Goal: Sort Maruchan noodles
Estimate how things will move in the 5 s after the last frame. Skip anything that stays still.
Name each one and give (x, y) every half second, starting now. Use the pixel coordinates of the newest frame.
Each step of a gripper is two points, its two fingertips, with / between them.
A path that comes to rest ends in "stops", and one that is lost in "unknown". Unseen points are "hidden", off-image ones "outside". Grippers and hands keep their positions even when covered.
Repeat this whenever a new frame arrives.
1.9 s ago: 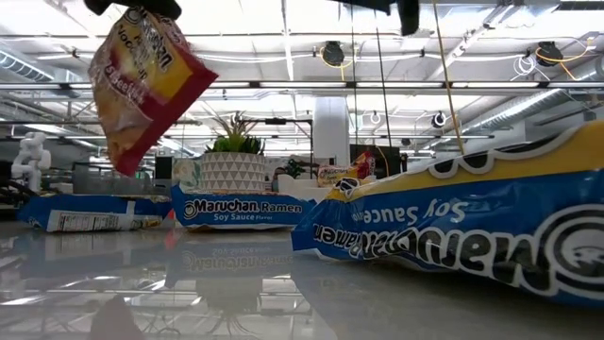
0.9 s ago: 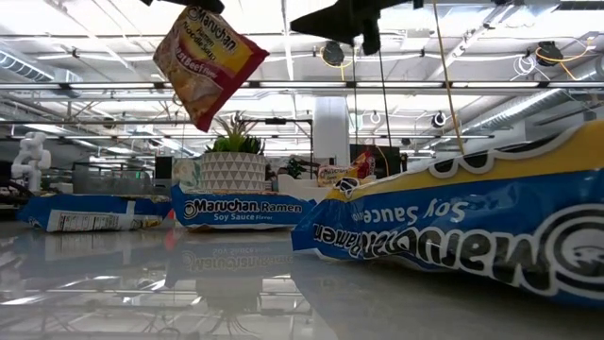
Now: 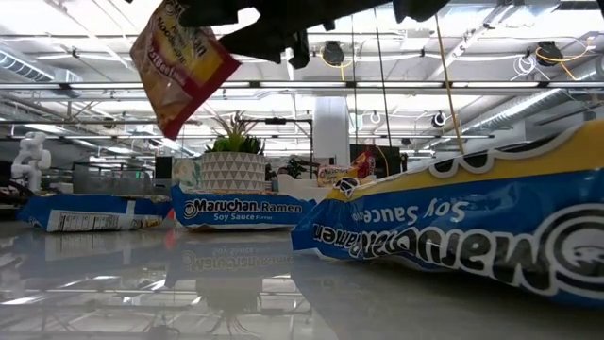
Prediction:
red and yellow roast beef ramen packet: (181, 64) (184, 62) (196, 56) (196, 59) (201, 59) (251, 100) (267, 93) (297, 111) (302, 121) (307, 138) (310, 145)
robot's left gripper: (206, 6)/(206, 6) (208, 7)/(208, 7) (216, 0)/(216, 0) (203, 5)/outside (180, 2)/outside (147, 31)/(149, 16) (137, 39)/(137, 20) (135, 40)/(134, 21) (139, 41)/(139, 24) (141, 41)/(140, 26) (150, 50)/(154, 40)
robot's right gripper: (189, 28)/(219, 51) (191, 48)/(220, 68) (201, 67)/(217, 78) (206, 69)/(219, 75) (214, 75)/(225, 79) (264, 109)/(273, 109) (276, 103)/(286, 103) (300, 118)/(310, 117) (299, 124)/(309, 126) (306, 134)/(316, 135) (311, 144)/(322, 146)

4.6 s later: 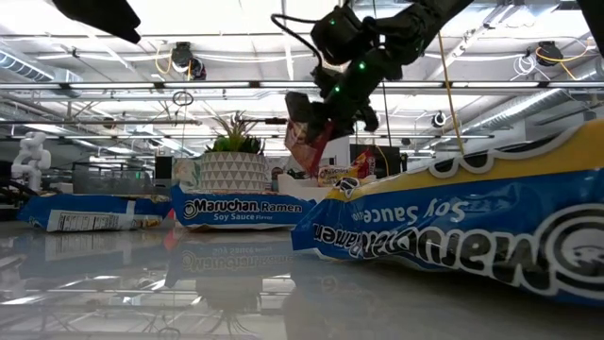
red and yellow roast beef ramen packet: (309, 142) (311, 145) (323, 152) (322, 160) (319, 167) (320, 171) (308, 178) (303, 180) stops
robot's left gripper: (142, 43)/(142, 28) (152, 53)/(157, 44) (154, 62)/(158, 54) (155, 62)/(160, 53) (165, 54)/(169, 41) (164, 55)/(167, 42) (163, 55)/(166, 43) (162, 57)/(164, 45) (152, 64)/(151, 54) (147, 68)/(146, 60) (145, 68)/(146, 57)
robot's right gripper: (310, 141)/(320, 142) (311, 143)/(321, 144) (323, 148)/(333, 150) (319, 157)/(330, 160) (315, 169)/(326, 171) (319, 173)/(330, 174) (314, 169)/(331, 172) (307, 136)/(326, 139) (293, 74)/(308, 83) (290, 101)/(299, 117) (304, 147)/(312, 161)

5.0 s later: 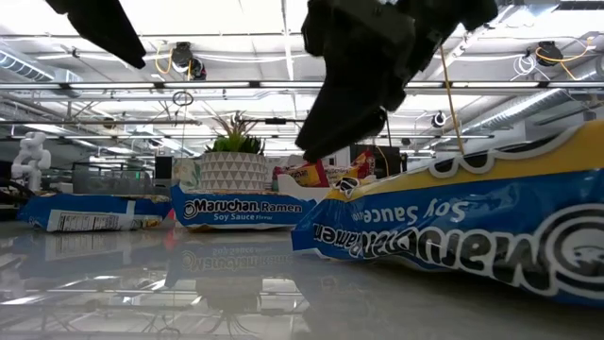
blue and yellow soy sauce ramen packet: (243, 209) (243, 209) (242, 203) (242, 197) (257, 171) (297, 115) (337, 58) (358, 9) hidden hidden hidden
robot's left gripper: (145, 68)/(146, 57) (130, 66)/(130, 49) (108, 82)/(107, 63) (101, 84)/(97, 65) (116, 75)/(117, 58) (145, 59)/(136, 31) (223, 58)/(223, 32) (303, 82)/(330, 62) (339, 15)/outside (367, 1)/outside outside
robot's right gripper: (304, 147)/(312, 161) (305, 207)/(317, 205) (305, 226)/(318, 219) (312, 220)/(312, 220) (312, 124)/(312, 124) (324, 52)/(324, 52) (343, 1)/(343, 1) outside outside outside outside

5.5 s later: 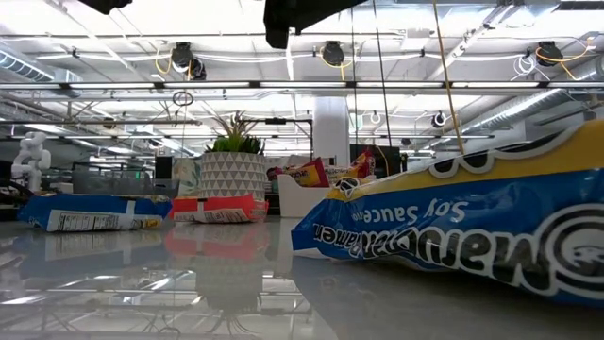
blue and yellow soy sauce ramen packet: hidden hidden hidden hidden hidden (259, 0) (194, 55) (125, 186) stops
robot's left gripper: outside outside outside outside outside outside (166, 34)/(170, 29) (145, 81)/(147, 80) (119, 120)/(124, 120) (122, 150)/(132, 152) (140, 171)/(144, 174)

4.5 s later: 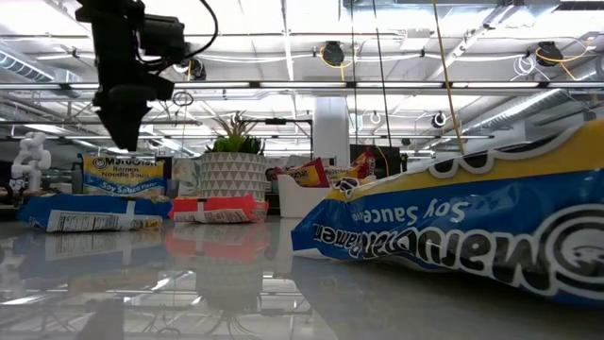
blue and yellow soy sauce ramen packet: (125, 186) (125, 186) (124, 185) (126, 165) (121, 168) (111, 184) (112, 184) (118, 185) (123, 186) (128, 185) (131, 184)
robot's left gripper: (122, 150)/(132, 152) (140, 171)/(144, 174) (143, 178)/(142, 178) (142, 157)/(141, 156) (137, 165)/(137, 163) (128, 187)/(129, 187) (144, 185)/(143, 187) (145, 183)/(144, 186) (148, 170)/(149, 169) (154, 168)/(155, 167) (161, 166)/(161, 165)

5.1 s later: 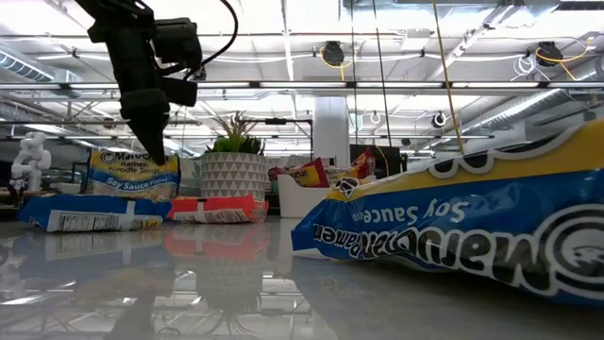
blue and yellow soy sauce ramen packet: (132, 183) (160, 184) (176, 184) (176, 184) (177, 180) (178, 158) (174, 122) (156, 127) (157, 133) (163, 141) (169, 153)
robot's left gripper: (161, 165)/(161, 164) (184, 119)/(183, 118) (178, 131)/(179, 128) (178, 156)/(188, 153) (185, 167)/(190, 166) (189, 138)/(190, 137) (189, 94)/(187, 96) (170, 113)/(167, 115) (168, 120)/(164, 122) (190, 122)/(188, 124) (186, 130)/(184, 132)

